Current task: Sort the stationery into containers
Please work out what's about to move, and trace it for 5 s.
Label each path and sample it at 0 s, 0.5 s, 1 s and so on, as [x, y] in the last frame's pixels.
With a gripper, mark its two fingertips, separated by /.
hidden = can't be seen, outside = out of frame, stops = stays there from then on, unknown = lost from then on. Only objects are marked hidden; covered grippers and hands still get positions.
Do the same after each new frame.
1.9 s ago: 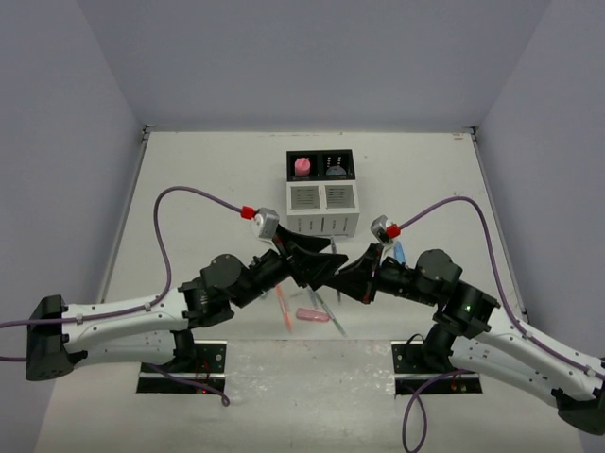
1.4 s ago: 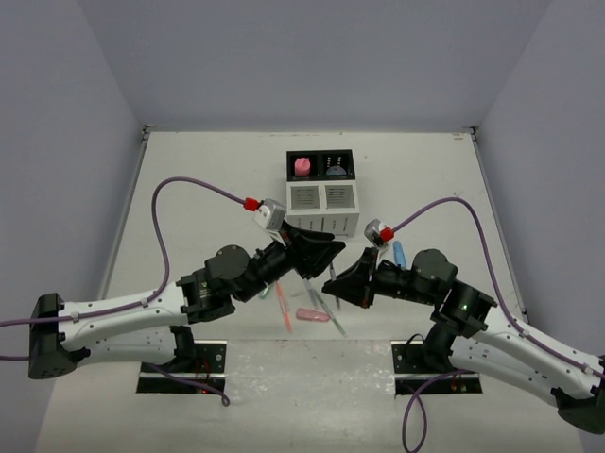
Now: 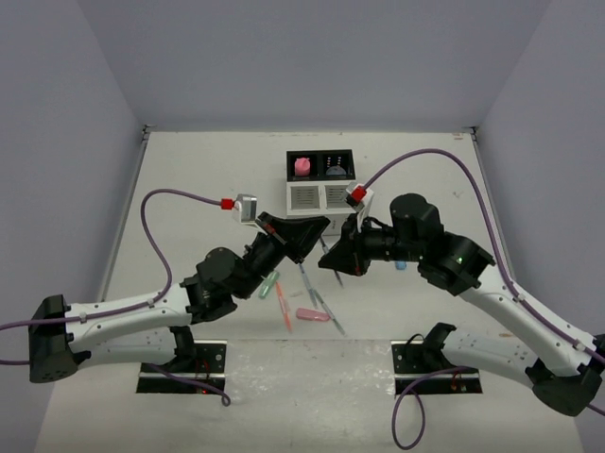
grey pen: [330, 258] [314, 240] [328, 211] [348, 179] hidden [344, 195] stops
robot's left gripper: [329, 222]/[330, 222] [314, 208]/[335, 218] [233, 206]/[273, 208] [230, 256]/[266, 264] [234, 258]/[271, 266] [257, 269]/[291, 280] [253, 261]/[288, 266] [231, 248]/[268, 256] [229, 252]/[265, 261] stops
robot's right gripper: [320, 258]/[321, 257] [304, 245]/[304, 244] [326, 207]/[327, 207] [343, 178]/[344, 178] [332, 180]/[362, 180] [342, 196]/[369, 190] [335, 265]/[351, 259] [305, 283]/[316, 278] [299, 279]/[307, 276] [305, 281]/[310, 279] [306, 280]/[307, 280]

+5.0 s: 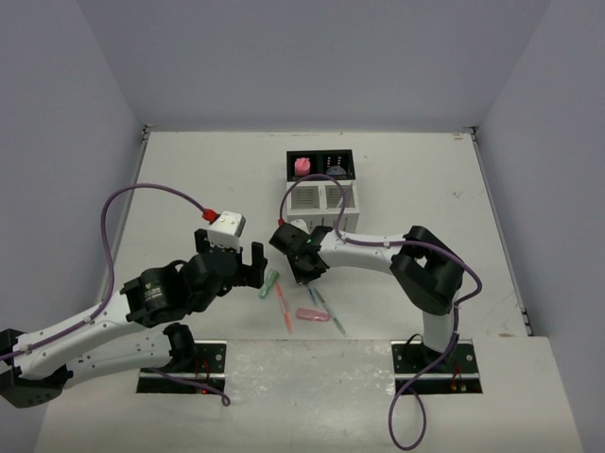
blue pen: [307, 284] [317, 267] [352, 265] [374, 263] [377, 260] [379, 258] [383, 255] stops
robot's left gripper: [229, 251]/[265, 260] [243, 255]/[278, 264] [274, 276]/[307, 284] [291, 261]/[318, 280] [262, 269]/[296, 256] [264, 296]/[288, 272] [287, 291]/[304, 273] [290, 281]/[308, 264] [286, 272]/[309, 264] [282, 284]/[303, 279] [290, 289]/[307, 285]
robot's right gripper: [306, 280]/[307, 280] [316, 248]/[318, 248] [371, 258]/[372, 257] [375, 257]/[377, 257] [378, 256]/[379, 256] [379, 253]/[381, 253] [384, 252]/[385, 251] stops

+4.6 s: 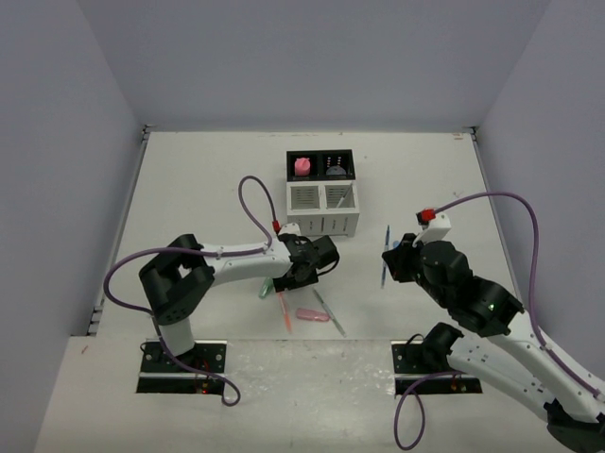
robot's left gripper: [283, 285]/[303, 280] [290, 289]/[308, 285] [288, 291]/[306, 287] [292, 293]/[305, 290] [297, 287]/[307, 287] [298, 282]/[307, 286] [297, 286]/[305, 292] [288, 280]/[306, 294] [285, 260]/[316, 271] [280, 295]/[309, 281] [294, 292]/[310, 280]

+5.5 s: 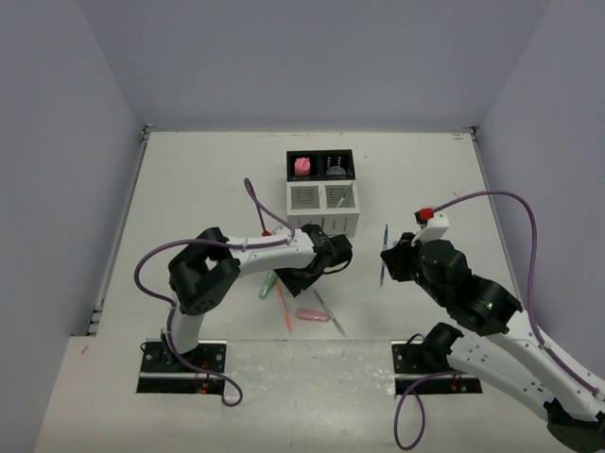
blue pen: [384, 256] [384, 256] [382, 257] [365, 266] [318, 288] [322, 285] [325, 282] [327, 278] [328, 274] [327, 270] [325, 266]
clear pen cap: hidden hidden hidden hidden [311, 234] [315, 239] [319, 242] stops
robot's left gripper: [290, 291]/[302, 281] [290, 291]/[299, 282] [296, 288]/[296, 288] [298, 252]/[298, 252] [311, 231]/[311, 231] [313, 237]/[314, 237] [318, 237]/[318, 237] [320, 239]/[320, 239] [323, 241]/[323, 241] [330, 238]/[334, 244] [332, 243]/[333, 244]
robot's right gripper: [384, 252]/[385, 252] [384, 252]/[385, 252] [384, 252]/[385, 252] [368, 260]/[369, 259] [314, 289]/[314, 288] [322, 283]/[322, 282] [324, 280]/[324, 279] [325, 277]/[325, 275] [326, 270]/[327, 268] [326, 264]/[326, 263] [322, 265]/[326, 256]

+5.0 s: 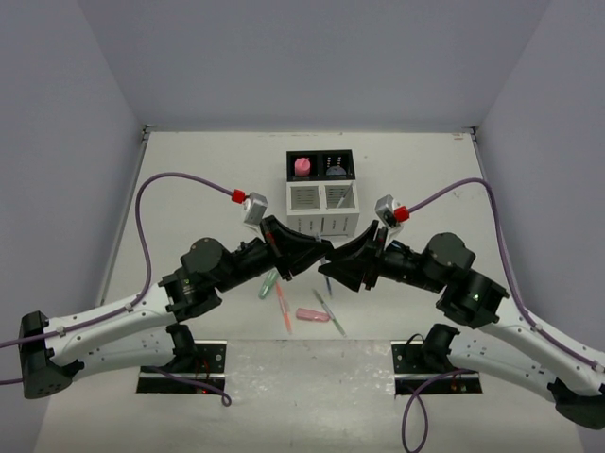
blue pen: [325, 266] [322, 268] [322, 268] [322, 268] [323, 261] [324, 246] [322, 247] [320, 253] [323, 251] [327, 242] [306, 246]
clear pen cap: [320, 241] [319, 241] [319, 240] [318, 238] [318, 232] [319, 216] [318, 217] hidden hidden hidden hidden
robot's left gripper: [332, 244]/[332, 245] [331, 244]/[333, 248] [316, 209]/[329, 223] [325, 222]/[326, 223] [330, 228]/[330, 228] [330, 234]/[330, 234] [306, 210]/[318, 224] [322, 213]/[327, 217] [330, 216]/[331, 217] [330, 206]/[330, 207] [322, 212]/[323, 213]
robot's right gripper: [318, 266]/[323, 256] [308, 269]/[308, 267] [309, 269]/[309, 267] [308, 270]/[309, 269] [310, 257]/[311, 256] [311, 246]/[312, 245] [309, 249]/[310, 247] [307, 256]/[307, 254] [311, 251]/[311, 250] [315, 238]/[315, 237] [294, 248]/[295, 246]

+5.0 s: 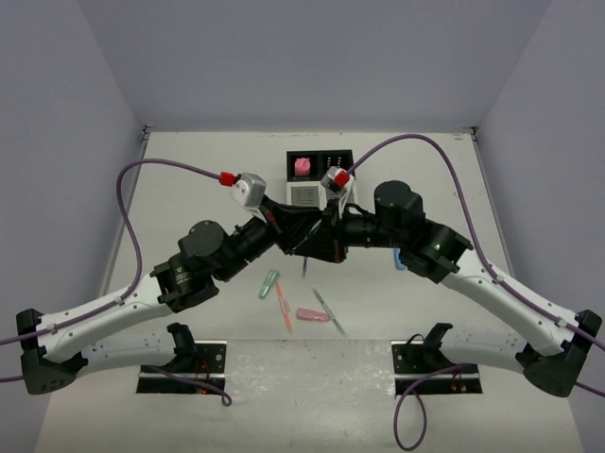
blue pen: [306, 246] [303, 239] [346, 184] [342, 179] [329, 191] stops
clear pen cap: hidden [307, 214] [354, 164] hidden [324, 176] stops
robot's left gripper: [323, 213]/[324, 213] [271, 185]/[307, 191] [222, 231]/[261, 234] [214, 245]/[253, 248] [212, 246]/[250, 249] [202, 249]/[241, 251] [207, 250]/[245, 253] [208, 250]/[247, 254] [202, 249]/[240, 250] [194, 248]/[233, 247] [192, 248]/[230, 247]
robot's right gripper: [295, 248]/[296, 247] [291, 240]/[292, 239] [346, 174]/[348, 174] [341, 170]/[343, 170] [335, 170]/[360, 170] [324, 231]/[342, 225] [331, 304]/[341, 299] [327, 309]/[334, 305] [302, 300]/[310, 296] [272, 303]/[279, 300] [281, 309]/[286, 307]

